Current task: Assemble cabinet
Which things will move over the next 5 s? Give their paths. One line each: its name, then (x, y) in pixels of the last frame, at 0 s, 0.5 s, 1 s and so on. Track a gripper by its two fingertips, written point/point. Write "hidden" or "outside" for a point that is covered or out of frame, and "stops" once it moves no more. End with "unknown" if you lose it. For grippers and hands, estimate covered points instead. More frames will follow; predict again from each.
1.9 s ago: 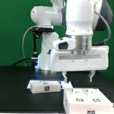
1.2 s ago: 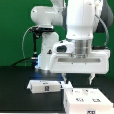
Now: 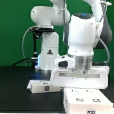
white cabinet body with doors: (87, 102) (87, 102) (86, 102) (83, 100) (79, 95) (80, 93) (81, 90) (80, 91) (80, 92) stops
gripper: (68, 98)/(86, 98) (70, 99)/(88, 99) (76, 99)/(82, 99) (75, 97)/(81, 97) (73, 78)/(79, 78) (74, 79)/(80, 79) (78, 67)/(84, 67) (78, 67)/(84, 67) (70, 67)/(88, 67) (64, 69)/(82, 69) (48, 65)/(64, 66)

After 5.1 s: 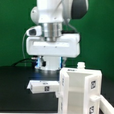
white rectangular cabinet top: (46, 87) (46, 87) (46, 87) (46, 87) (46, 87) (46, 87) (46, 87) (46, 87) (45, 87) (45, 87) (59, 70)
gripper: (44, 67)/(59, 68) (42, 70)/(57, 71) (39, 72)/(50, 75) (40, 72)/(50, 76) (39, 78)/(45, 83) (41, 81)/(47, 87) (40, 82)/(46, 88) (40, 80)/(46, 85) (39, 83)/(45, 89) (39, 84)/(44, 90) (50, 70)/(57, 73)

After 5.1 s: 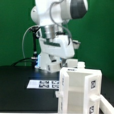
white rectangular cabinet top: (62, 65) (70, 58) (75, 47) (74, 50) (79, 51) (81, 52) (82, 53) (83, 54) (82, 54) (80, 57) (79, 58)
gripper: (54, 66)/(61, 69) (62, 57)/(70, 59) (66, 46)/(79, 48) (65, 49)/(78, 51) (71, 49)/(89, 51) (69, 50)/(87, 53) (70, 48)/(90, 52) (74, 51)/(94, 54) (74, 51)/(94, 54) (70, 55)/(90, 57) (69, 56)/(89, 59)

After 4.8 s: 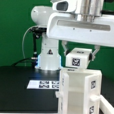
white cabinet body with doors: (80, 92) (80, 92) (78, 92) (76, 92) (77, 92) (78, 92) (81, 93) (84, 93) (85, 92) (85, 93) (84, 93)
white rectangular cabinet top: (79, 58) (80, 58) (78, 60) (77, 61) (79, 61) (80, 62) (84, 62) (86, 63) (89, 63) (87, 63) (85, 63)
gripper: (69, 56)/(89, 59) (70, 56)/(90, 59) (69, 58)/(87, 61) (68, 58)/(87, 61) (68, 59)/(87, 61) (70, 58)/(85, 62) (75, 59)/(83, 64) (80, 60)/(83, 64) (88, 59)/(85, 62) (91, 60)/(88, 64) (92, 51)/(92, 52)

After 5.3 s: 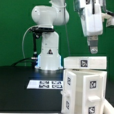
white rectangular cabinet top: (85, 63) (85, 63) (85, 63) (85, 63) (85, 63) (85, 63) (85, 63) (85, 63) (86, 63) (87, 61) (87, 61)
gripper: (91, 51)/(94, 53) (87, 45)/(104, 46) (84, 46)/(106, 46) (84, 47)/(106, 47) (82, 48)/(101, 47) (88, 49)/(96, 47) (89, 53)/(95, 51) (89, 57)/(95, 54) (83, 57)/(90, 55) (79, 61)/(86, 58) (80, 57)/(88, 55)

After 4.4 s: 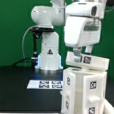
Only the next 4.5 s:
gripper: (79, 61)/(86, 58) (79, 59)/(87, 56) (83, 54)/(91, 52) (83, 55)/(91, 53) (76, 61)/(85, 59) (77, 60)/(87, 58) (83, 52)/(94, 51) (80, 51)/(92, 50) (78, 58)/(91, 57) (78, 59)/(90, 58)

